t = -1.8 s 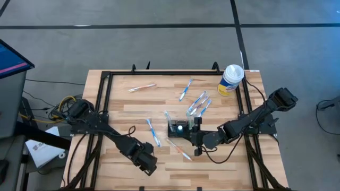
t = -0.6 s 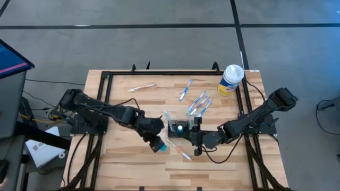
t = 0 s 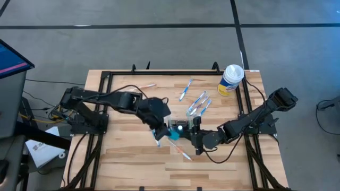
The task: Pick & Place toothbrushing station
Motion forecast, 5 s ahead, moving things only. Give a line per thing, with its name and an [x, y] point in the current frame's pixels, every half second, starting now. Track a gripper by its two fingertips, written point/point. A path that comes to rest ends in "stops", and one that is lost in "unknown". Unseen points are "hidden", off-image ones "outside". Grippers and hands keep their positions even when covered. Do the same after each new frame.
teal toothpaste tube: [172, 134] [190, 124] [180, 127] [180, 128] [180, 128] [181, 129] stops
robot's left gripper: [170, 132]/[171, 135] [187, 122]/[188, 124] [176, 122]/[177, 124] [176, 125]/[177, 127] [177, 127]/[178, 129] [177, 125]/[178, 128] [178, 126]/[179, 129] stops
robot's right gripper: [184, 136]/[183, 132] [189, 130]/[189, 126] [196, 129]/[196, 125] stops

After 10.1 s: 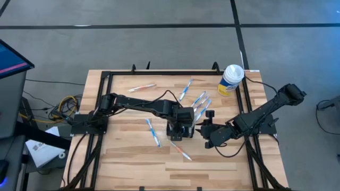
robot's left gripper: [182, 128]/[182, 132] [182, 128]/[182, 132] [182, 128]/[182, 132] [182, 127]/[182, 132] [182, 127]/[182, 132] [181, 125]/[181, 130] [169, 129]/[168, 135] [149, 125]/[152, 129] [144, 123]/[148, 124] [146, 121]/[149, 122] [149, 126]/[153, 126]

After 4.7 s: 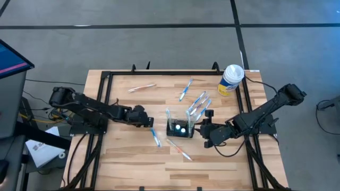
blue and white toothbrush: [154, 133] [152, 132] [151, 130] [153, 127] [157, 122] [161, 118] [165, 118] [170, 117] [172, 117] stops
robot's left gripper: [146, 123]/[150, 123] [149, 126]/[152, 126] [151, 124]/[151, 124] [156, 120]/[156, 120] [159, 114]/[159, 114] [160, 110]/[160, 110] [166, 110]/[166, 110] [170, 109]/[170, 109] [171, 110]/[171, 110] stops

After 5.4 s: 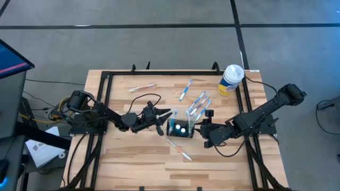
robot's left gripper: [171, 110]/[172, 113] [171, 109]/[172, 112] [165, 102]/[167, 105] [150, 89]/[152, 91] [140, 81]/[142, 82] [135, 85]/[136, 86] [135, 87]/[137, 89] [131, 90]/[133, 92] [128, 90]/[130, 92] [125, 89]/[127, 91] [120, 85]/[124, 89]

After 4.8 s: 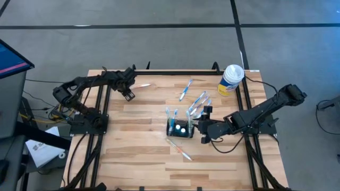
orange and white toothbrush: [137, 86] [137, 86] [137, 86] [137, 86] [136, 86] [136, 91] [138, 98] [143, 106] [154, 116] [166, 125] [172, 134]
robot's left gripper: [124, 89]/[126, 92] [119, 87]/[123, 92] [119, 85]/[122, 90] [122, 86]/[125, 90] [122, 88]/[124, 91] [122, 93]/[122, 93] [127, 89]/[127, 89] [137, 86]/[137, 86] [151, 94]/[151, 94] [164, 114]/[164, 114] [172, 127]/[172, 127]
robot's right gripper: [193, 124]/[193, 120] [193, 124]/[193, 120] [193, 124]/[193, 120] [193, 124]/[193, 120] [193, 124]/[193, 120] [193, 124]/[193, 120] [192, 124]/[193, 120] [189, 124]/[190, 120] [186, 125]/[186, 120] [182, 130]/[182, 126] [181, 134]/[180, 130]

